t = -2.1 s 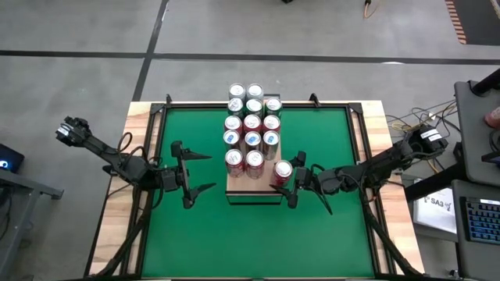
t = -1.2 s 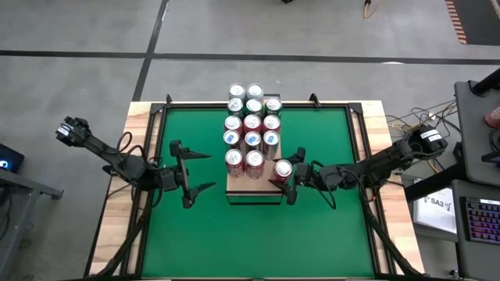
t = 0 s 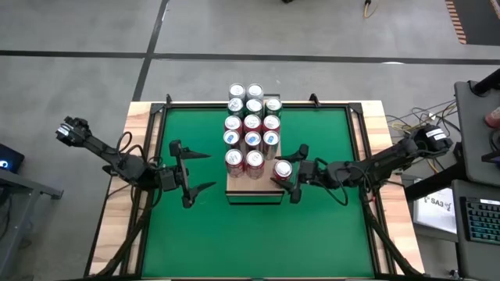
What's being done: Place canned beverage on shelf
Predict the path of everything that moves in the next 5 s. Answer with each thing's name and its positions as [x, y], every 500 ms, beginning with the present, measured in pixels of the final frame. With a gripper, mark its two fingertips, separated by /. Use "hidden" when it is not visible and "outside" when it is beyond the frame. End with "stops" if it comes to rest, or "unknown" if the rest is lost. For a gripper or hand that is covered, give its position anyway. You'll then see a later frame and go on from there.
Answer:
robot's left gripper: [210, 156]/[215, 181] [210, 156]/[215, 180] [210, 156]/[215, 180] [213, 158]/[217, 183] [215, 159]/[219, 184] [214, 159]/[219, 184] [219, 167]/[221, 190] [247, 190]/[247, 200] [263, 201]/[263, 201] [273, 189]/[273, 189] [273, 185]/[273, 185]
robot's right gripper: [270, 178]/[274, 159] [271, 176]/[275, 157] [274, 170]/[278, 149] [294, 162]/[301, 147] [297, 167]/[303, 160] [288, 171]/[288, 171] [289, 171]/[289, 171] [293, 166]/[293, 166] [286, 168]/[286, 168] stops

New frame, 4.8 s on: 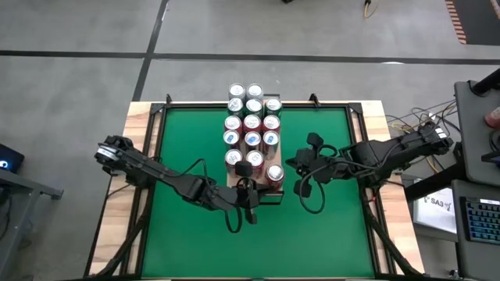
robot's right gripper: [286, 163]/[286, 163] [284, 168]/[284, 168] [282, 165]/[282, 165] [283, 166]/[283, 166] [276, 169]/[276, 169] [278, 172]/[278, 172] [278, 178]/[278, 178] [278, 173]/[278, 173] [276, 173]/[276, 173] [278, 178]/[278, 178] [281, 173]/[281, 173]

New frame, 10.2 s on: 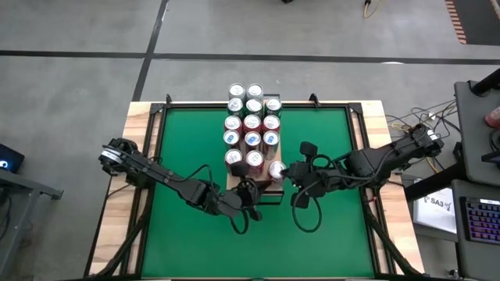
robot's left gripper: [271, 180]/[271, 180] [272, 186]/[272, 186] [272, 182]/[272, 182] [271, 179]/[271, 179] [268, 179]/[268, 179] [260, 184]/[260, 184] [235, 171]/[235, 171] [226, 166]/[226, 166] [227, 168]/[227, 168] [228, 168]/[228, 168] [224, 161]/[224, 161]
robot's right gripper: [282, 173]/[282, 173] [284, 168]/[284, 168] [280, 172]/[280, 172] [279, 175]/[279, 175] [278, 174]/[278, 174] [288, 188]/[288, 188] [284, 181]/[284, 181] [280, 175]/[280, 175] [276, 172]/[276, 172] [274, 171]/[274, 171] [272, 169]/[272, 168]

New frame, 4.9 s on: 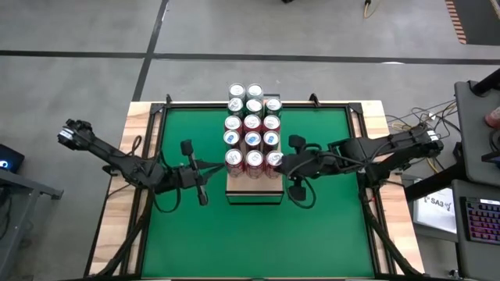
robot's left gripper: [226, 164]/[226, 164] [214, 144]/[214, 144] [197, 135]/[197, 135] [181, 139]/[181, 139] [170, 138]/[170, 138] [174, 142]/[174, 142] [180, 145]/[180, 145] [185, 148]/[185, 148] [191, 155]/[191, 155] [195, 163]/[195, 163] [195, 158]/[195, 158]
robot's right gripper: [274, 170]/[274, 170] [268, 146]/[268, 146] [266, 121]/[266, 121] [265, 123]/[265, 123] [260, 120]/[260, 120] [267, 123]/[267, 123] [293, 131]/[293, 131] [316, 141]/[316, 141] [320, 153]/[320, 153] [315, 160]/[315, 160] [315, 149]/[315, 149]

